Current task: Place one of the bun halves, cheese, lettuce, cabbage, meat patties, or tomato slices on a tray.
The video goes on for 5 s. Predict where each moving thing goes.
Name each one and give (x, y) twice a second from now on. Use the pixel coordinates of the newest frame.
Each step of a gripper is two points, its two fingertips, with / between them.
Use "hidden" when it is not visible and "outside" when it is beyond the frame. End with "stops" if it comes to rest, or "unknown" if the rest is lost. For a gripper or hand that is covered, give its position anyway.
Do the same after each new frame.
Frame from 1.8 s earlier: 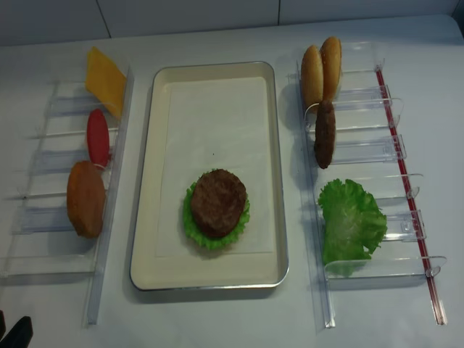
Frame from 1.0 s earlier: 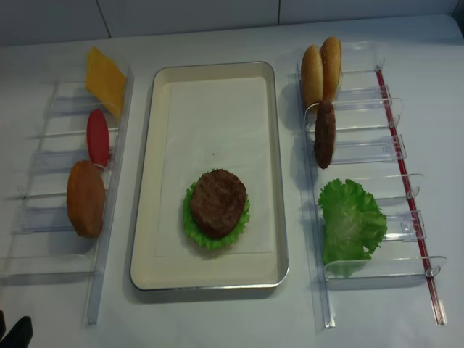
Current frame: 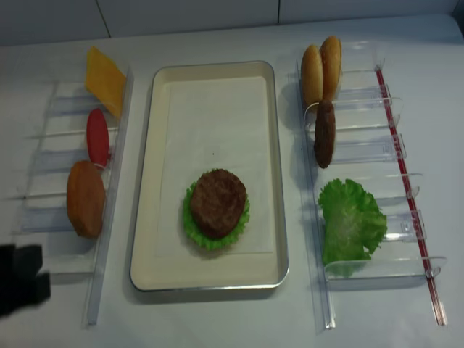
orange-yellow cheese slice: (106, 82) (106, 82) (106, 82) (106, 82) (106, 82) (106, 82) (107, 83) (107, 83) (108, 82) (103, 68) (82, 43)
black robot gripper: (41, 248)/(14, 245) (61, 109)/(43, 115) (78, 59)/(58, 61) (95, 62)/(77, 63) (101, 68)/(86, 69) (102, 71)/(87, 73) (101, 76)/(89, 75) (102, 77)/(92, 75) (105, 80)/(98, 77) (98, 66)/(93, 63) (78, 40)/(73, 37)

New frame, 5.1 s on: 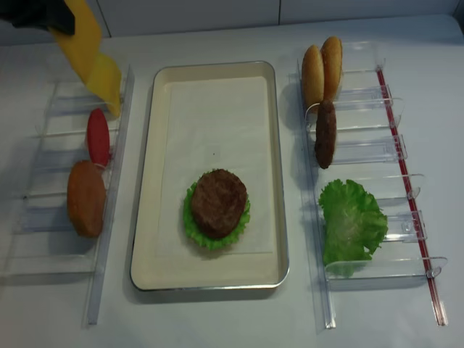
orange-yellow cheese slice: (76, 37) (138, 140) (172, 158) (208, 180) (220, 189) (218, 190) (216, 193) (215, 194) (215, 196) stops
black robot gripper: (73, 34)/(68, 31) (135, 144)/(130, 146) (168, 163)/(164, 165) (205, 183)/(201, 186) (216, 191)/(213, 194) (213, 193)/(209, 196) (212, 193)/(208, 196) (209, 193)/(202, 198) (203, 194)/(193, 200) (174, 188)/(159, 192) (114, 145)/(96, 143)

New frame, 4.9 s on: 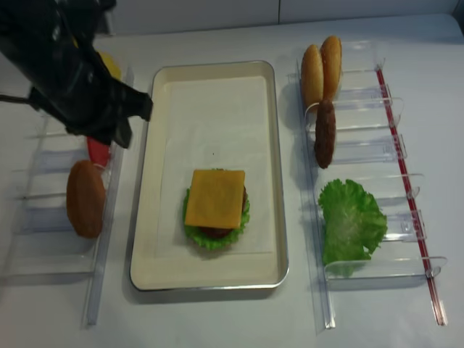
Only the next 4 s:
black robot gripper: (128, 147)/(109, 144) (41, 136)/(24, 136) (10, 217)/(0, 216) (22, 288)/(2, 286) (43, 326)/(21, 320) (43, 319)/(23, 313) (34, 317)/(15, 312) (26, 316)/(6, 312) (20, 315)/(1, 312)

